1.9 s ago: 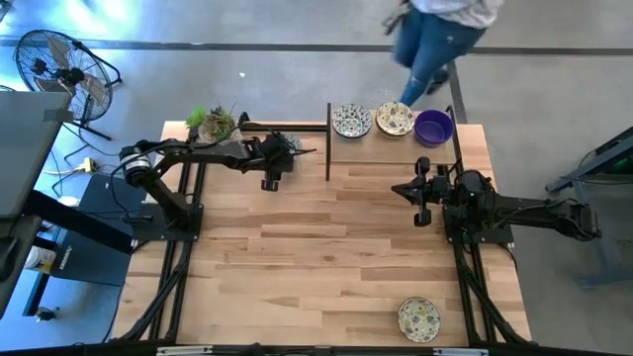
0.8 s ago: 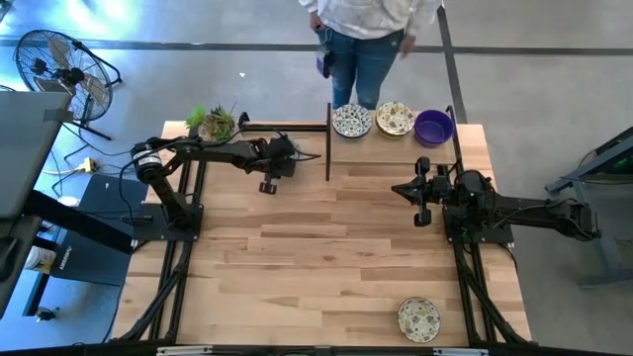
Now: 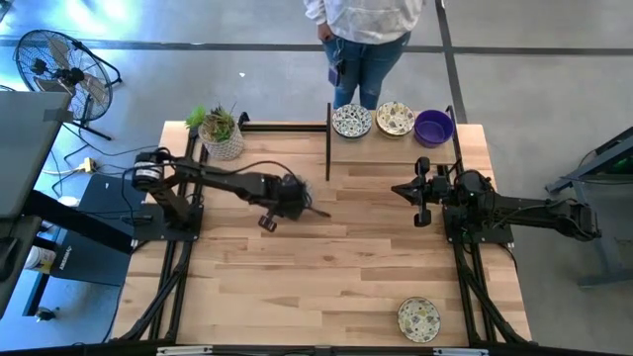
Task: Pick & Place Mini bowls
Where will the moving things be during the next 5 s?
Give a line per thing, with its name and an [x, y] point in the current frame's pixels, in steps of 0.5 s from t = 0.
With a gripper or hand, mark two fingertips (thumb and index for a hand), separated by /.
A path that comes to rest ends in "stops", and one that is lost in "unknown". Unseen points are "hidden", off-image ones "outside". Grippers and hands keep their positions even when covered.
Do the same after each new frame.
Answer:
blue floral mini bowl: [296, 195] [319, 208] [330, 211] [337, 215] [335, 218] stops
hand on the right: outside [413, 38]/[411, 46] [408, 41]/[404, 48] [402, 48]/[397, 54] [395, 51]/[390, 56] [392, 50]/[387, 55] [393, 50]/[388, 55] [394, 50]/[389, 54] [395, 50]/[390, 55] [396, 50]/[391, 55] [363, 48]/[361, 53]
robot's left gripper: [288, 204]/[288, 205] [313, 222]/[312, 222] [327, 227]/[327, 228] [328, 229]/[327, 230] [327, 231]/[326, 232] [327, 230]/[322, 236] [318, 228]/[313, 233] [317, 230]/[317, 230] [312, 221]/[312, 221] [301, 202]/[301, 202] [300, 203]/[300, 203]
robot's right gripper: [392, 188]/[392, 188] [392, 188]/[392, 188] [392, 188]/[392, 188] [392, 188]/[392, 188] [392, 188]/[392, 188] [392, 188]/[392, 188] [392, 188]/[392, 188] [392, 187]/[392, 187] [387, 185]/[387, 185] [373, 194]/[373, 194] [359, 212]/[360, 203]

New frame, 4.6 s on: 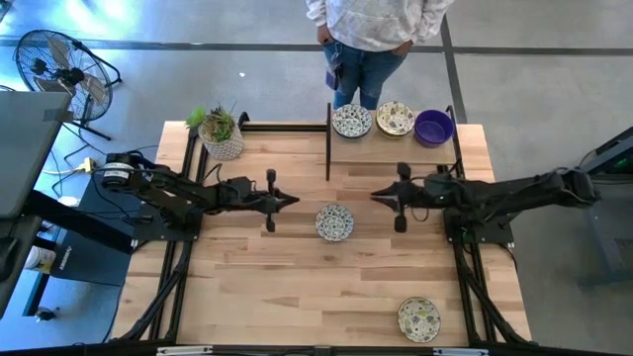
blue floral mini bowl: [334, 222] [334, 222] [334, 222] [334, 222] [334, 222] [334, 218] [334, 211] [337, 184] [348, 122] [354, 106] [350, 113]
hand on the left: [330, 39]/[325, 44] outside outside outside outside outside [138, 46]/[135, 55] [133, 21]/[132, 13] [159, 55]/[164, 58] [158, 44]/[161, 48] [149, 43]/[149, 50]
hand on the right: [396, 50]/[391, 55] [355, 47]/[354, 53] [314, 43]/[316, 50] [276, 43]/[281, 51] [250, 53]/[256, 61] [244, 57]/[244, 64] [235, 60]/[231, 66] [223, 56]/[219, 62] [230, 48]/[226, 54] stops
robot's right gripper: [370, 197]/[370, 195] [357, 216]/[357, 206] [348, 238]/[345, 228] [348, 236]/[344, 228] [347, 233]/[344, 228] [344, 232]/[343, 231] [343, 231]/[343, 230] [346, 207]/[346, 206] [354, 143]/[354, 142] [359, 127]/[359, 126] [355, 128]/[355, 127]

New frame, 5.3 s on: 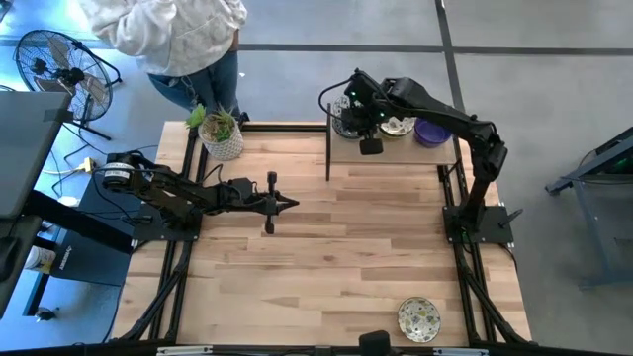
hand on the left: outside [154, 6]/[151, 0] outside outside [179, 7]/[183, 19] [165, 21]/[166, 41] [156, 32]/[155, 59] [168, 12]/[165, 22] [178, 1]/[173, 0] [181, 1]/[176, 0] [180, 1]/[182, 1]

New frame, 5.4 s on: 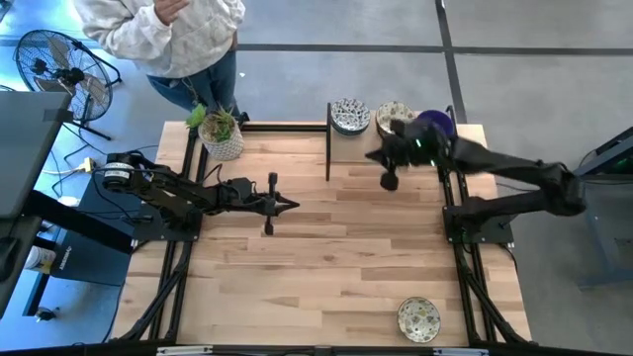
yellow-green floral mini bowl: [419, 319] [419, 319] [419, 319] [419, 319] [419, 319] [418, 317] [405, 287] [391, 256] [378, 225] stops
robot's right gripper: [364, 155]/[364, 155] [382, 210]/[382, 210] [402, 261]/[403, 257] [420, 297]/[420, 286] [418, 307]/[418, 296] [414, 302]/[414, 299] [402, 288]/[402, 288] [388, 236]/[388, 235] [386, 217]/[387, 217] [383, 214]/[387, 210] [375, 220]/[376, 216]

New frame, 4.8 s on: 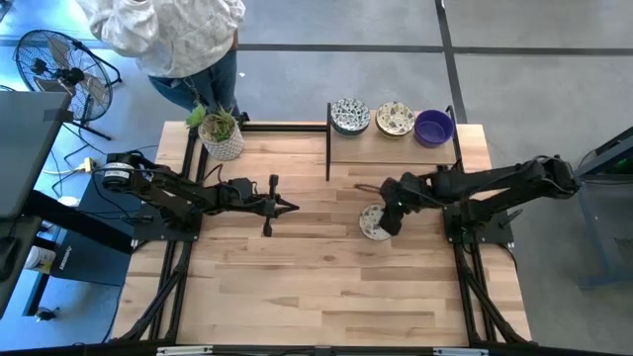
yellow-green floral mini bowl: [378, 222] [378, 222] [378, 222] [377, 220] [375, 218] [373, 216] [368, 185] [386, 114] [398, 110] [397, 112] [395, 115]
robot's right gripper: [381, 211]/[385, 204] [375, 236]/[375, 234] [379, 248]/[380, 239] [381, 245]/[381, 234] [380, 237]/[380, 231] [375, 232]/[375, 231] [367, 206]/[367, 205] [382, 135]/[382, 134] [395, 128]/[395, 127] stops

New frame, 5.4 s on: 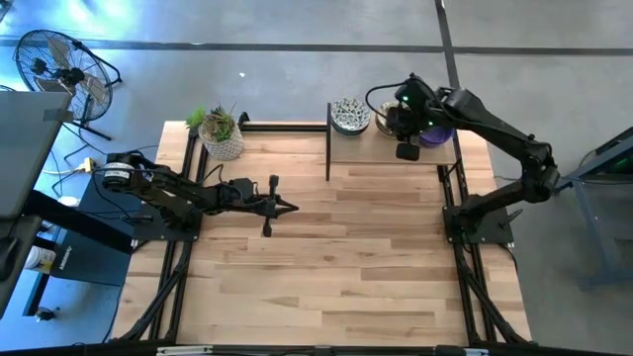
robot's left gripper: [299, 209]/[299, 209] [299, 209]/[299, 209] [299, 209]/[299, 209] [299, 209]/[299, 209] [299, 209]/[299, 209] [299, 209]/[299, 209] [299, 210]/[299, 210] [299, 210]/[299, 210] [292, 200]/[292, 200] [279, 191]/[279, 191] [267, 184]/[267, 184]
robot's right gripper: [394, 134]/[394, 128] [403, 128]/[403, 127] [404, 126]/[404, 126] [402, 129]/[402, 129] [389, 101]/[389, 101] [385, 97]/[385, 97] [395, 92]/[395, 92] [398, 105]/[398, 105] [399, 114]/[399, 114] [375, 163]/[375, 163] [381, 183]/[381, 183]

